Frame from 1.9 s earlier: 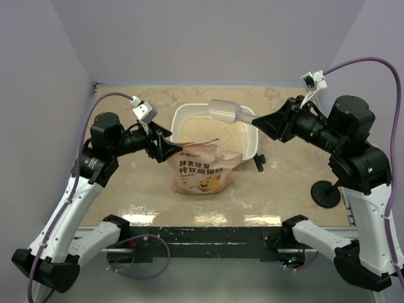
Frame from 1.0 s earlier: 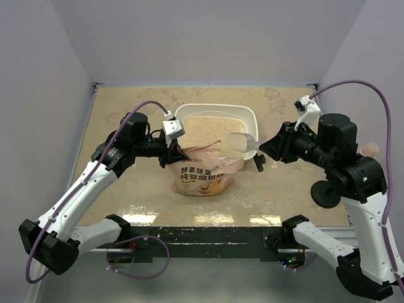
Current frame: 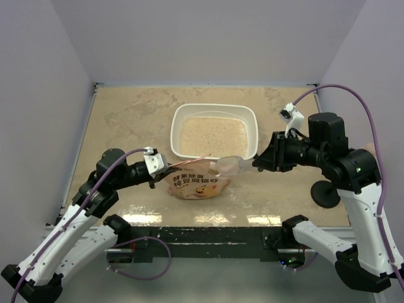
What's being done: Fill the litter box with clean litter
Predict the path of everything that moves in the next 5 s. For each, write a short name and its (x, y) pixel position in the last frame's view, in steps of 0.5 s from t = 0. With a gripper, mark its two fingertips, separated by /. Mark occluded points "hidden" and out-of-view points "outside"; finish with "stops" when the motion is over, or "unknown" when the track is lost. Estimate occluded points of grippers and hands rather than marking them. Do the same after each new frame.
clear plastic scoop: (234, 165) (230, 167) (222, 175) (220, 180) (218, 181) (217, 175) (212, 176) (204, 183) (197, 190) (190, 190) (178, 189)
pink cat litter bag: (198, 179) (198, 180) (196, 185) (197, 186) (199, 186) (198, 185) (196, 184) (194, 184) (189, 188) (182, 187) (173, 186)
robot's left gripper: (177, 166)/(177, 166) (177, 167)/(177, 167) (178, 171)/(178, 171) (183, 174)/(183, 174) (184, 174)/(185, 174) (181, 173)/(182, 173) (180, 172)/(180, 172) (180, 171)/(180, 171) (176, 172)/(176, 173) (169, 167)/(169, 167) (161, 161)/(161, 162)
robot's right gripper: (255, 162)/(259, 161) (250, 163)/(254, 162) (241, 170)/(244, 170) (241, 180)/(244, 179) (233, 174)/(237, 173) (229, 169)/(233, 168) (227, 165)/(231, 164) (218, 178)/(221, 178) (211, 189)/(213, 189) (206, 190)/(207, 191) (191, 189)/(193, 190)

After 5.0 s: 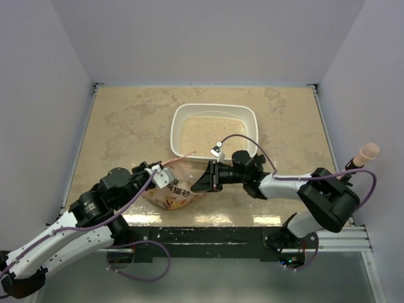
clear plastic scoop: (177, 189) (180, 188) (190, 183) (196, 184) (200, 187) (203, 189) (205, 188) (207, 187) (212, 185) (216, 181) (220, 161)
robot's left gripper: (161, 162)/(161, 162) (167, 169)/(167, 169) (169, 170)/(169, 170) (165, 170)/(165, 170) (163, 171)/(163, 171) stops
robot's right gripper: (191, 189)/(193, 190) (195, 188)/(197, 189) (207, 180)/(208, 181) (212, 183)/(213, 184) (219, 189)/(220, 190) (224, 194)/(224, 195) (228, 195)/(228, 196) (232, 196)/(232, 197) (239, 196)/(239, 197) (243, 194)/(243, 195) (246, 176)/(246, 178)

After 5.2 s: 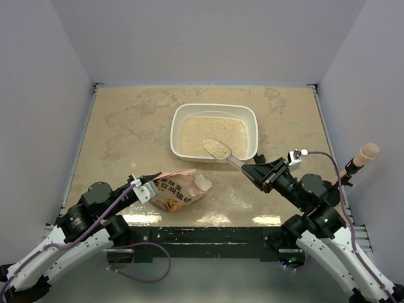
clear plastic scoop: (222, 152) (223, 145) (227, 131) (236, 129) (238, 130) (224, 151) (215, 177) (209, 187) (197, 190) (189, 193) (185, 195)
robot's right gripper: (242, 166)/(242, 169) (234, 153)/(235, 156) (233, 133)/(237, 134) (234, 140)/(239, 140) (246, 127)/(251, 127) (240, 156)/(243, 155) (239, 180)/(241, 179) (233, 184)/(235, 183) (215, 189)/(218, 188) (201, 189)/(205, 189) (187, 195)/(189, 196)

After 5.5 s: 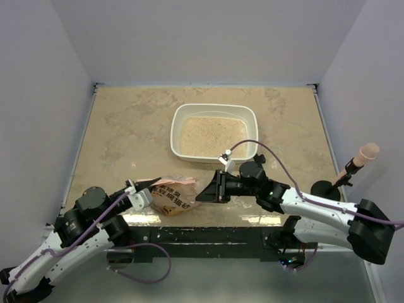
clear plastic scoop: (180, 196) (191, 196) (198, 194) (204, 193) (208, 190) (213, 184) (219, 170) (223, 156) (226, 144) (228, 132) (231, 125)
robot's right gripper: (196, 199)/(198, 200) (209, 203)/(210, 203) (222, 200)/(222, 201) (227, 201)/(228, 203) (234, 201)/(234, 203) (239, 196)/(239, 198) (246, 185)/(246, 187) (238, 166)/(239, 168) (233, 153)/(235, 156) (230, 133)/(234, 135) (232, 134)/(236, 134)

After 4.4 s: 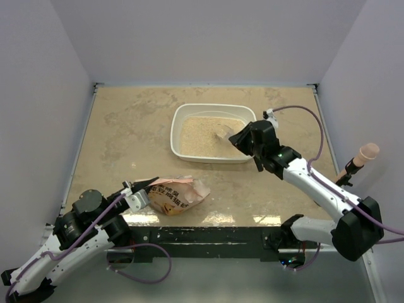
clear plastic scoop: (227, 134) (232, 126) (227, 123) (217, 154) (217, 179) (209, 184) (195, 189) (187, 190) (176, 192) (174, 194) (182, 196)
robot's right gripper: (231, 139)/(234, 141) (229, 128)/(233, 129) (236, 129)/(241, 129) (238, 157)/(241, 156) (241, 182)/(243, 180) (232, 183)/(235, 182) (211, 191)/(214, 190) (208, 187)/(211, 186) (194, 187)/(198, 186) (184, 194)/(187, 193) (198, 201)/(200, 201)

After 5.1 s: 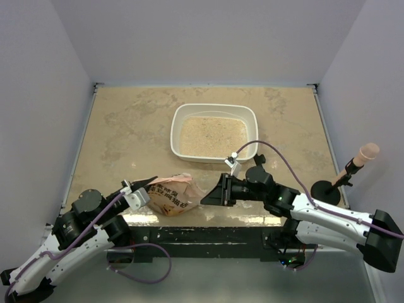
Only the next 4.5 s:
clear plastic scoop: (184, 197) (193, 196) (198, 194) (202, 192) (205, 190) (210, 183) (222, 162) (225, 147) (227, 138) (229, 131)
robot's right gripper: (201, 202)/(203, 203) (213, 204)/(214, 204) (221, 202)/(222, 203) (226, 200)/(227, 201) (231, 200)/(232, 202) (237, 196)/(237, 197) (248, 178)/(248, 180) (241, 161)/(242, 163) (237, 150)/(239, 153) (232, 141)/(236, 143)

